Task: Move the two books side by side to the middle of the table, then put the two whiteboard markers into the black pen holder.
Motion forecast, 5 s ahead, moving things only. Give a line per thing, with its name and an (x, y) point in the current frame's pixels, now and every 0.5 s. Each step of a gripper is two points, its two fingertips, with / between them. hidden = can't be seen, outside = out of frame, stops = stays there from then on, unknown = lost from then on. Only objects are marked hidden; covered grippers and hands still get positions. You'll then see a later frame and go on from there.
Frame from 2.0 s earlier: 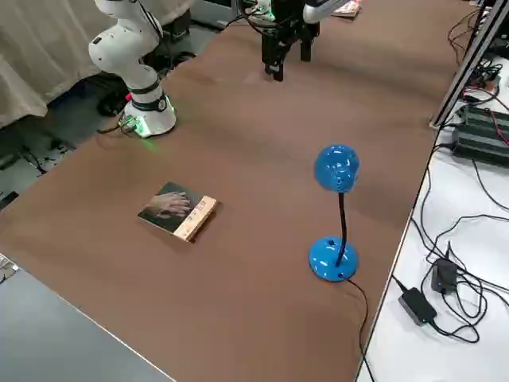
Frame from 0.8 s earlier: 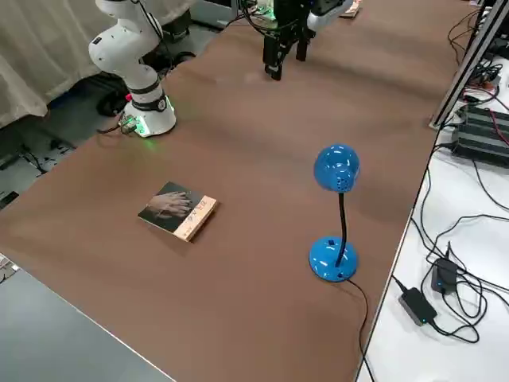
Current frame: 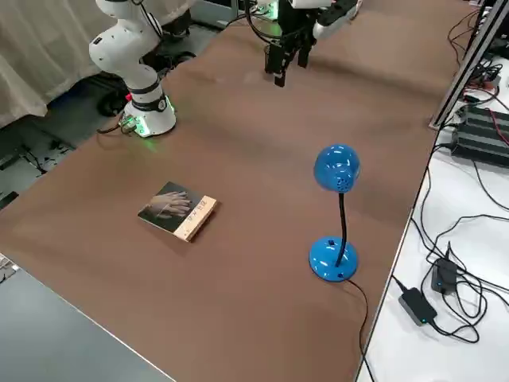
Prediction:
colorful book with green edge: (339, 5) (339, 5) (339, 5) (339, 5) (339, 5) (339, 5) hidden hidden hidden (381, 22) (374, 43)
robot's left gripper: outside outside outside outside outside/(354, 3) outside/(353, 1) outside outside outside (402, 8)/(402, 11) (404, 26)/(404, 29)
robot's right gripper: (280, 85)/(301, 67) (283, 85)/(301, 67) (285, 83)/(301, 64) (245, 146)/(268, 123) (190, 198)/(210, 169) (185, 234)/(190, 203) (193, 241)/(193, 212) (190, 245)/(188, 218) (189, 240)/(188, 217) (190, 230)/(189, 224) (190, 227)/(189, 223)

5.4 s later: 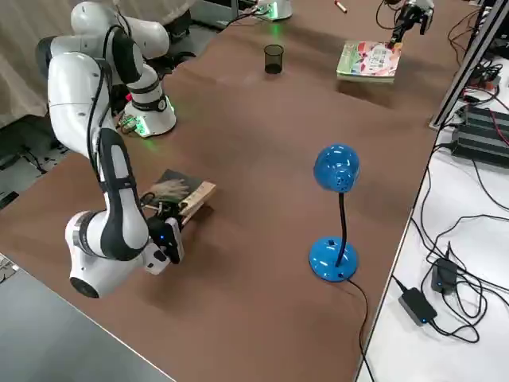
dark book with hands on the cover: (177, 197) (217, 170) (257, 143) (293, 120) (312, 108) (327, 99) (327, 99) (327, 101) (328, 103) (329, 106) (329, 107)
colorful book with green edge: (369, 60) (364, 67) (359, 73) (354, 78) (351, 80) stops
robot's left gripper: (392, 45)/(392, 47) (386, 56)/(386, 59) (381, 63)/(381, 65) (375, 65)/(375, 68) (371, 66)/(372, 70) (378, 52)/(382, 64) (383, 30)/(387, 37) outside outside outside outside
robot's right gripper: (187, 209)/(186, 205) (192, 185)/(192, 181) (266, 153)/(266, 148) (312, 126)/(312, 122) (345, 105)/(346, 101) (339, 108)/(340, 104) (338, 107)/(339, 103) (339, 109)/(340, 106) (341, 110)/(343, 101) (345, 117)/(347, 96) (339, 148)/(339, 124)

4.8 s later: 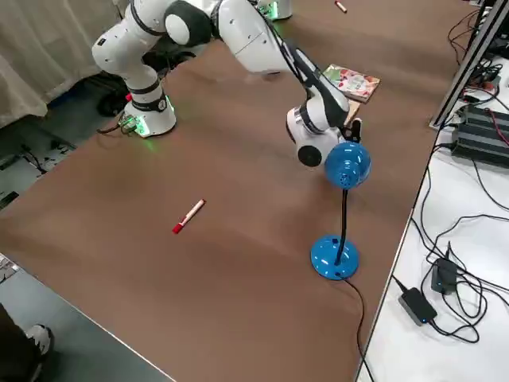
blue desk lamp: (341, 209) (337, 212) (330, 216) (321, 220) stops
robot's left gripper: outside outside outside outside outside (341, 0)/outside (337, 3)/(348, 2) (341, 4)/(345, 4) (348, 4)/(351, 4) outside outside
robot's right gripper: (345, 133)/(345, 111) (328, 165)/(326, 140) (289, 188)/(291, 161) (264, 189)/(271, 163) (246, 193)/(263, 172) (221, 207)/(244, 189) (198, 213)/(225, 205) (181, 215)/(208, 212) (170, 218)/(197, 217) (168, 219)/(193, 220) (176, 221)/(190, 222)

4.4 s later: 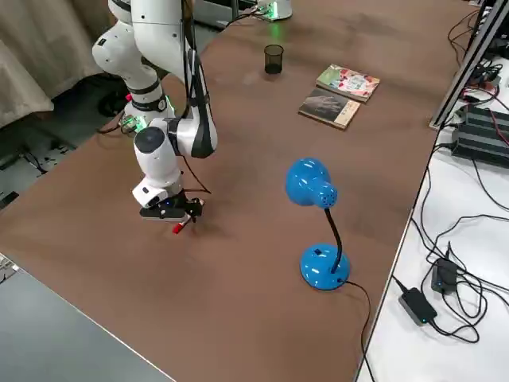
whiteboard marker with red cap: (188, 216) (185, 215) (185, 213) (197, 208) (210, 194) (224, 173) (239, 152) (262, 127) (288, 100) (305, 83) (310, 81)
whiteboard marker with red cap: hidden hidden hidden (329, 4) (320, 7) (304, 11) (289, 16) hidden hidden hidden (274, 55)
robot's left gripper: outside outside outside outside outside (304, 1)/(307, 1) (288, 11)/(291, 11) (282, 24)/(285, 24) (280, 26)/(283, 26) (276, 28)/(284, 28) (279, 21)/(291, 19)
robot's right gripper: (168, 219)/(194, 220) (176, 221)/(191, 221) (178, 221)/(185, 222) (190, 217)/(195, 217) (204, 204)/(208, 204) (221, 183)/(225, 182) (238, 157)/(242, 156) (270, 129)/(273, 127) (303, 91)/(306, 89) (311, 88)/(314, 85) (315, 86)/(318, 83)

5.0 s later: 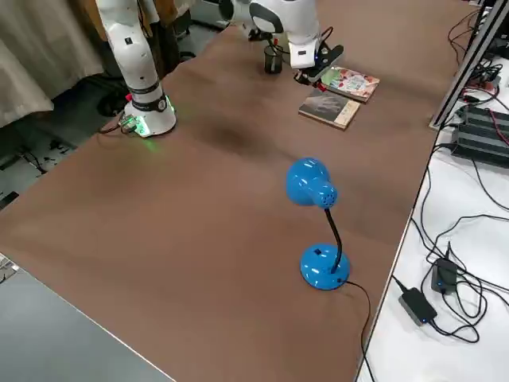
whiteboard marker with red cap: (310, 81) (317, 69) (324, 57) (322, 49) (314, 44) (306, 39) hidden hidden hidden hidden hidden
robot's left gripper: (279, 21)/(291, 19) outside outside outside outside outside outside stops
robot's right gripper: (315, 86)/(318, 83) (319, 83)/(322, 80) (328, 69)/(331, 65) (334, 48)/(335, 44) (330, 34)/(329, 30) (313, 34)/(311, 31) (300, 35)/(297, 32) (292, 28)/(288, 27) (286, 29)/(282, 27) (286, 32)/(277, 29) (292, 33)/(275, 27)

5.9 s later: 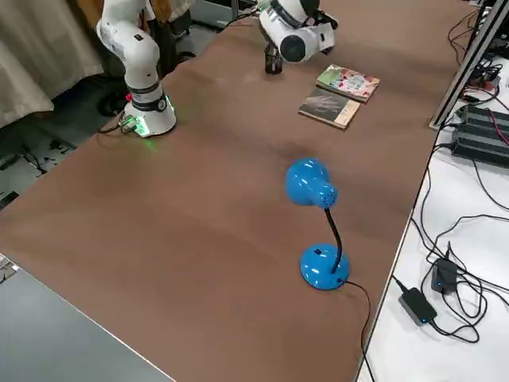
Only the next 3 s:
robot's right gripper: (325, 44)/(306, 33) (320, 71)/(302, 50) (310, 86)/(296, 62) (297, 96)/(300, 72) (306, 112)/(314, 90) (290, 83)/(302, 60) (285, 86)/(297, 65)

